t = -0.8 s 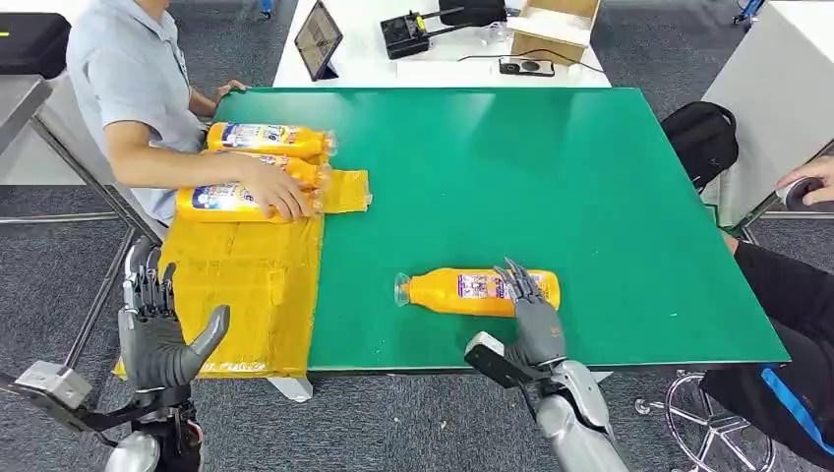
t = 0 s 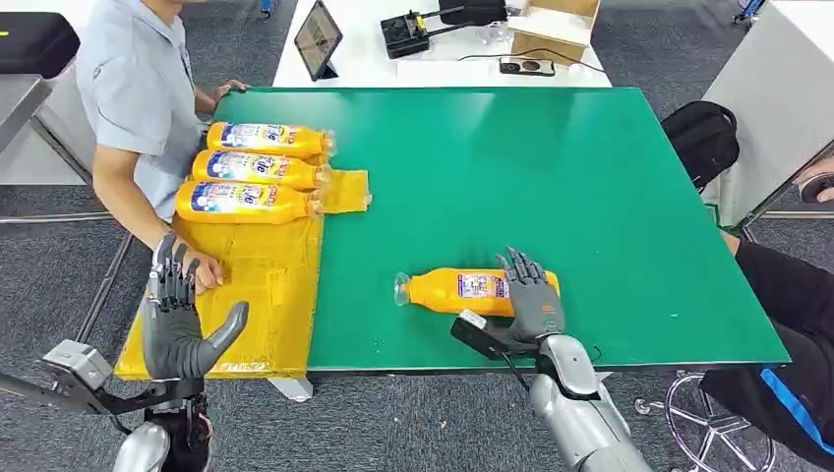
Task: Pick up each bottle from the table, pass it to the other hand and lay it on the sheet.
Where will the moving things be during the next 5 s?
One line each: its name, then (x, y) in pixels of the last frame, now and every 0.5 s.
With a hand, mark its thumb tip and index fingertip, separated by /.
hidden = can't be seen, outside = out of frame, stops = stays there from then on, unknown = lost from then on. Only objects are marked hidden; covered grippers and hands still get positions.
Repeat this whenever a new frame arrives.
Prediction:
orange juice bottle: (480, 291) (480, 291) (478, 283) (447, 298) (407, 306) (366, 313) (326, 330) (314, 331) (304, 325) (297, 291) (271, 255)
left robot hand: (242, 305)/(194, 262) (249, 317)/(208, 272) (246, 317)/(206, 275) (255, 318)/(215, 277) (303, 341)/(257, 288) (361, 369)/(308, 301) (382, 374)/(341, 283) (364, 357)/(323, 276) (351, 348)/(328, 292) (335, 316)/(312, 269) (295, 276)/(270, 240)
right robot hand: (480, 327)/(500, 258) (485, 322)/(498, 259) (490, 312)/(496, 262) (471, 333)/(475, 281) (436, 343)/(440, 285) (395, 350)/(402, 286) (356, 370)/(360, 296) (347, 381)/(335, 304) (334, 382)/(321, 293) (324, 397)/(329, 293) (318, 421)/(302, 311)
human hand of person in grey shirt on the left: (219, 266)/(222, 282) (220, 269)/(222, 283) (220, 269)/(223, 283) (219, 268)/(221, 282) (220, 268)/(219, 282) (221, 268)/(218, 283) (222, 269)/(218, 283) (219, 269)/(214, 283) (212, 270)/(206, 284) (162, 284)/(146, 300) (156, 288)/(136, 313)
human hand of person in black trousers: (818, 198)/(795, 181) (817, 189)/(801, 173) (824, 172)/(804, 159) outside outside outside outside outside outside outside outside

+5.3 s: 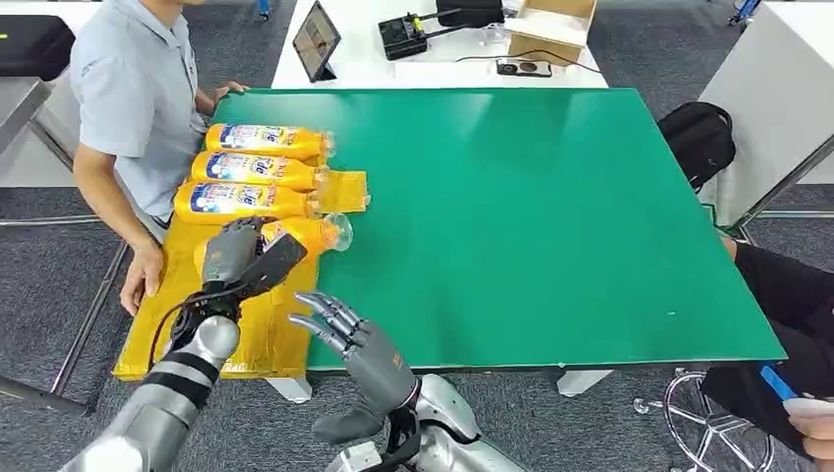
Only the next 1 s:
orange juice bottle: (270, 246) (265, 269) (266, 270)
left robot hand: (285, 265)/(268, 220) (265, 296)/(268, 243) (266, 299)/(272, 243)
right robot hand: (315, 429)/(291, 317) (297, 428)/(292, 316) (301, 412)/(297, 310)
human hand of person in black trousers: (799, 403)/(790, 419) (811, 402)/(792, 424) (824, 390)/(794, 413)

